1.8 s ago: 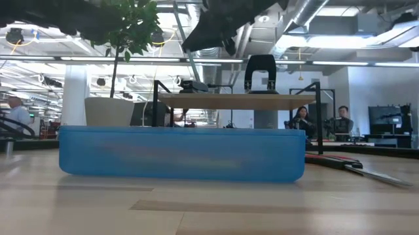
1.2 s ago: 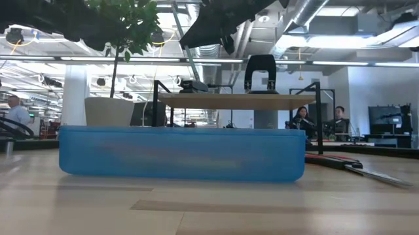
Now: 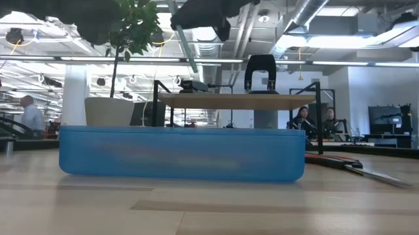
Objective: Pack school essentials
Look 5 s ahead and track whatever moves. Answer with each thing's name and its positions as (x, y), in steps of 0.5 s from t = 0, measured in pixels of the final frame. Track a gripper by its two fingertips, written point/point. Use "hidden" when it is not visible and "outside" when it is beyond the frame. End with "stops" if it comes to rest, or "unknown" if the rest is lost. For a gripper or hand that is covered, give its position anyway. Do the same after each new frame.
robot's left gripper: (122, 16)/(118, 9) (115, 8)/outside (110, 8)/outside outside outside outside outside outside outside outside outside
robot's right gripper: (171, 20)/(171, 22) (188, 52)/(188, 53) (194, 87)/(194, 94) (266, 55)/(265, 67) (388, 95)/(386, 106) (409, 128)/(407, 136) (395, 128)/(397, 136) (408, 130)/(413, 138) outside outside outside

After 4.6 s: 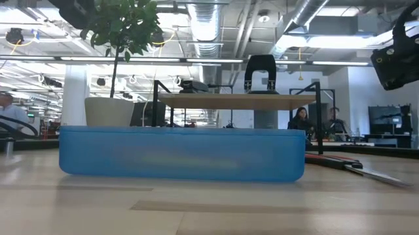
red and black scissors: (345, 166) (345, 166) (345, 166) (345, 166) (345, 166) (345, 166) (340, 165) (335, 165) (339, 162) (336, 154) (332, 147)
robot's right gripper: outside outside (281, 89)/(283, 92) (220, 87)/(226, 96) (237, 92)/(250, 103) (309, 124)/(319, 125) (335, 133)/(348, 139) (326, 170)/(344, 172) (326, 172)/(343, 172) (335, 171)/(340, 170) (351, 149)/(353, 148)

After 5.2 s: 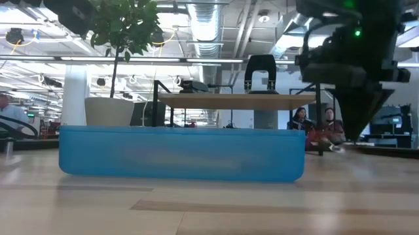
red and black scissors: (331, 144) (335, 150) (340, 156) (342, 159) (343, 159) (363, 159) (368, 144) (365, 156) (366, 163) (367, 164) (375, 164)
robot's right gripper: (349, 138)/(350, 138) (328, 114)/(329, 114) (341, 138)/(337, 134) (337, 139)/(323, 135) (343, 169)/(329, 161) (358, 172)/(353, 168) (374, 139)/(372, 138) (311, 113)/(311, 114) (348, 145)/(346, 145) (369, 184)/(363, 174) (361, 160)/(360, 159)

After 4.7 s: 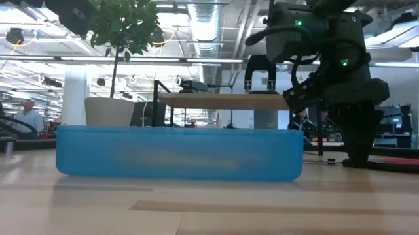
red and black scissors: (367, 164) (380, 164) (380, 164) (380, 164) (377, 164) (374, 163) (364, 148) (353, 129) (273, 122) (194, 115) (192, 143)
robot's right gripper: (369, 182)/(365, 177) (359, 149)/(359, 149) (366, 145)/(366, 145) (417, 133)/(413, 135) outside (418, 178)/(418, 176) (403, 159)/(403, 159) (377, 127)/(377, 127) (267, 58)/(267, 58) (230, 117)/(230, 117) (241, 132)/(239, 130)

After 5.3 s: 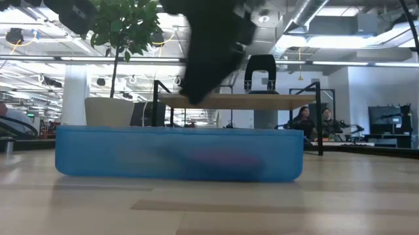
red and black scissors: (191, 160) (191, 160) (188, 160) (185, 159) (195, 159) (205, 159) (209, 159) stops
robot's left gripper: outside outside outside outside outside outside (53, 33)/(35, 19) outside outside outside outside
robot's right gripper: (182, 96)/(193, 106) (140, 96)/(159, 108) (140, 147)/(161, 148) (159, 151)/(167, 151) (188, 135)/(190, 135) (175, 103)/(179, 106) (166, 59)/(173, 68) outside/(110, 24) (100, 11)/(112, 35) (91, 16)/(98, 33) (34, 133)/(48, 102)

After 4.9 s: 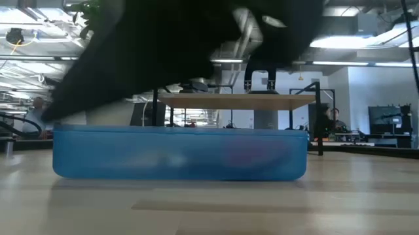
green sticky note pad: hidden hidden (0, 225) hidden hidden hidden hidden (1, 125) (43, 107) (112, 76) (172, 136)
robot's right gripper: (45, 115)/(57, 94) (40, 211)/(37, 148) outside outside outside outside outside outside outside (124, 39)/(124, 39) (191, 126)/(188, 121)

